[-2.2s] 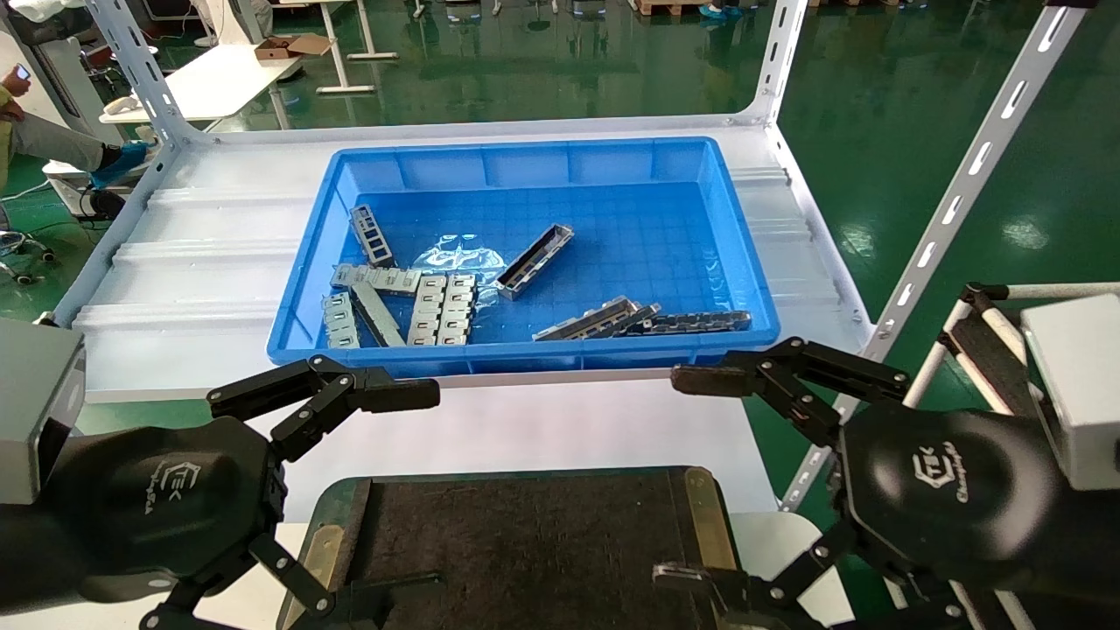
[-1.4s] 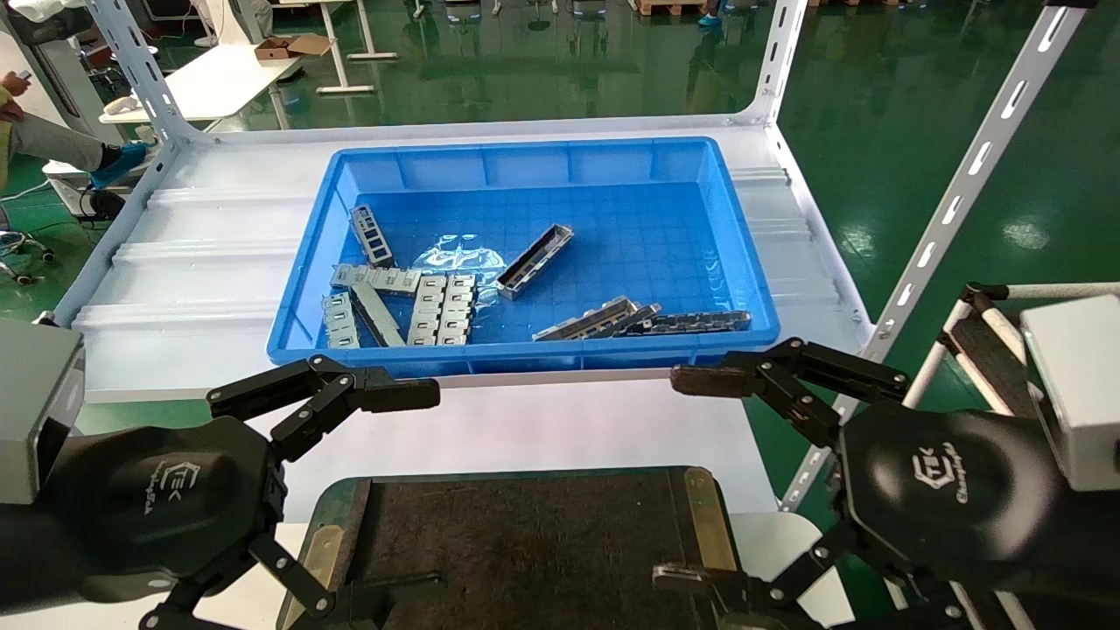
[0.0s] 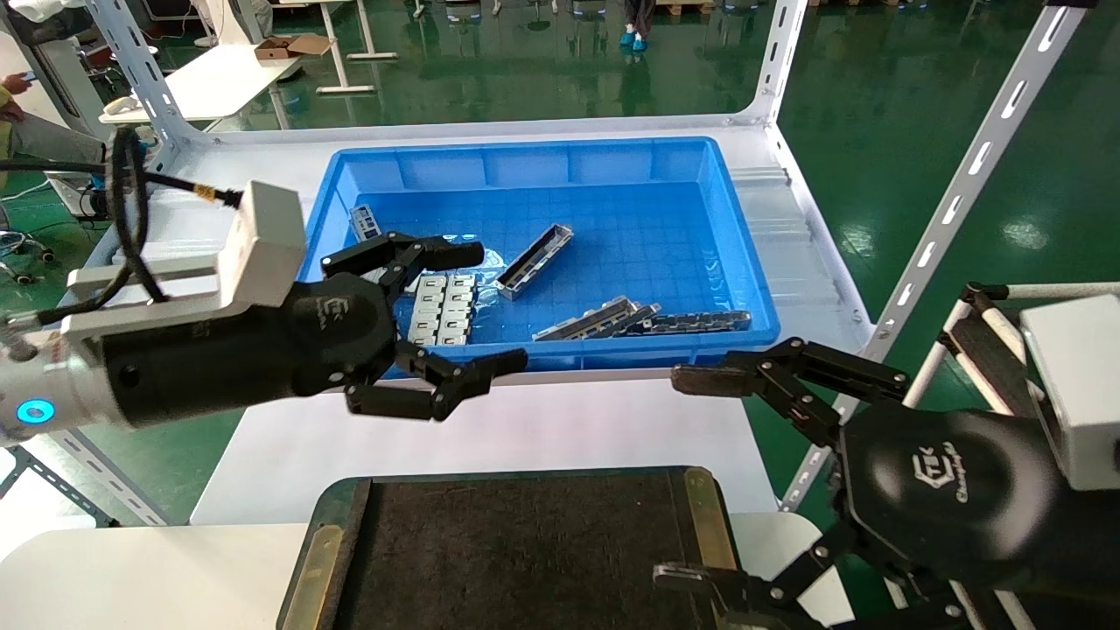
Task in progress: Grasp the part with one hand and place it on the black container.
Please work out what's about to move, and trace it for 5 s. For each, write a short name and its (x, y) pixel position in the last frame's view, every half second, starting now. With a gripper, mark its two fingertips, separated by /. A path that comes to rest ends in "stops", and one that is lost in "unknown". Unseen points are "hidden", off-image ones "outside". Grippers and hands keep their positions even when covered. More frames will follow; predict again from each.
slotted metal bracket: (534, 261) (534, 261) (534, 261) (534, 261) (534, 261) (535, 261) (536, 261) (531, 233) (552, 181) (608, 204) (631, 299)
robot's left gripper: (509, 344)/(476, 259) (536, 259)/(495, 203) (547, 254)/(503, 209) (543, 282)/(501, 238) (541, 286)/(498, 244) (539, 286)/(501, 251) (532, 282)/(510, 262) (527, 249)/(515, 239) (534, 190)/(521, 180) (582, 217)/(570, 204) (596, 313)/(586, 298)
robot's right gripper: (729, 559)/(730, 406) (729, 559)/(730, 406) (729, 559)/(730, 406) (729, 559)/(730, 406) (728, 558)/(729, 406) (717, 542)/(720, 416) (702, 507)/(705, 440) (698, 481)/(699, 463) stops

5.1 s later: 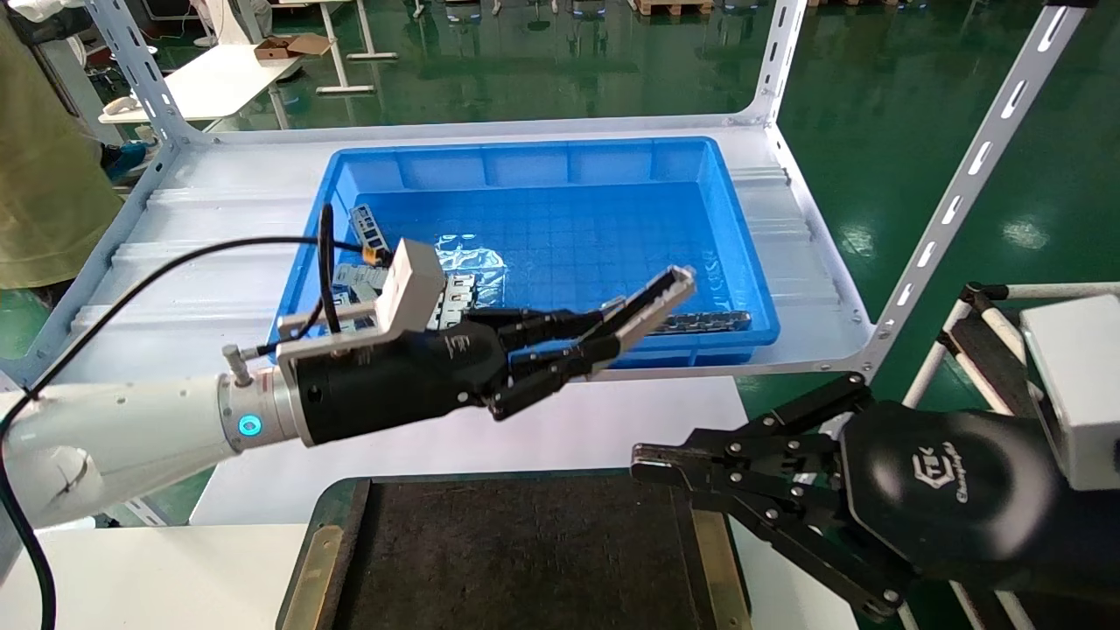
slotted metal bracket: (635, 319) (601, 441) (570, 516) (551, 517) (545, 516) (544, 519) (543, 523) (548, 529) stops
robot's left gripper: (596, 342)/(587, 327) (588, 497)/(579, 482) (548, 536)/(536, 526) (549, 532)/(536, 527) (545, 531)/(531, 528) (543, 534)/(529, 533) (544, 538)/(530, 536) (555, 535)/(529, 532) (556, 520)/(512, 509) (551, 526)/(503, 496) (522, 534)/(486, 478)
robot's right gripper: (698, 475)/(698, 468) (698, 475)/(698, 468) (698, 475)/(698, 468) (698, 475)/(698, 468) (698, 475)/(698, 468) (698, 475)/(698, 468) (698, 478)/(698, 465) (701, 500)/(703, 445) (716, 539)/(718, 418) (727, 557)/(729, 407) (729, 559)/(730, 406)

